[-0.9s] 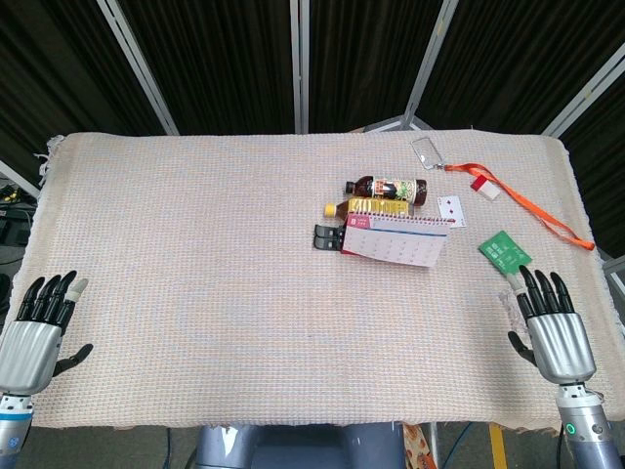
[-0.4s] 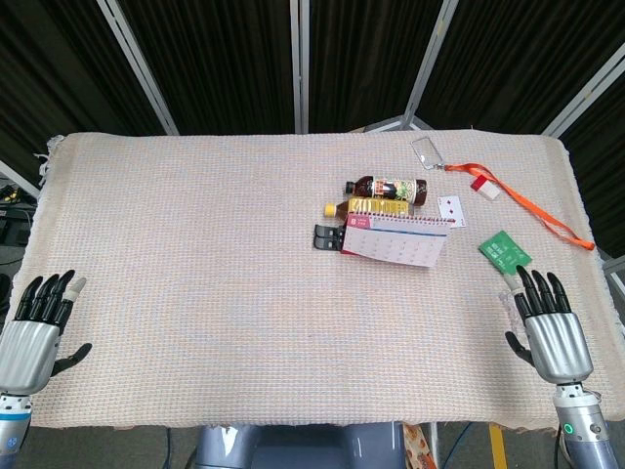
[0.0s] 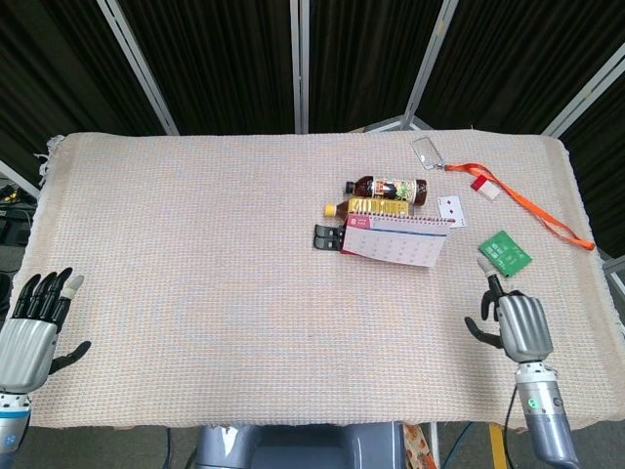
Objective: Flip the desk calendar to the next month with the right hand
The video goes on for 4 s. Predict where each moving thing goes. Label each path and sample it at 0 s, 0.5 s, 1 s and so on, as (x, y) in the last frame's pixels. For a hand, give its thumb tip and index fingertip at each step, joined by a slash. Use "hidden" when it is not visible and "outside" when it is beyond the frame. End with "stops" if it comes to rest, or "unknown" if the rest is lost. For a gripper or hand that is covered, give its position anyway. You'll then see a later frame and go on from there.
spiral desk calendar: (395, 239) (395, 239) (395, 239) (395, 239) (395, 237) (391, 231) (391, 223) (395, 216) (395, 214)
right robot hand: (467, 319)/(479, 259) (405, 306)/(432, 263) (397, 302)/(419, 266) (406, 293)/(428, 263) (403, 283)/(426, 254) (383, 275)/(405, 242) (391, 256)/(402, 226) (418, 223)/(432, 182) (421, 225)/(432, 180)

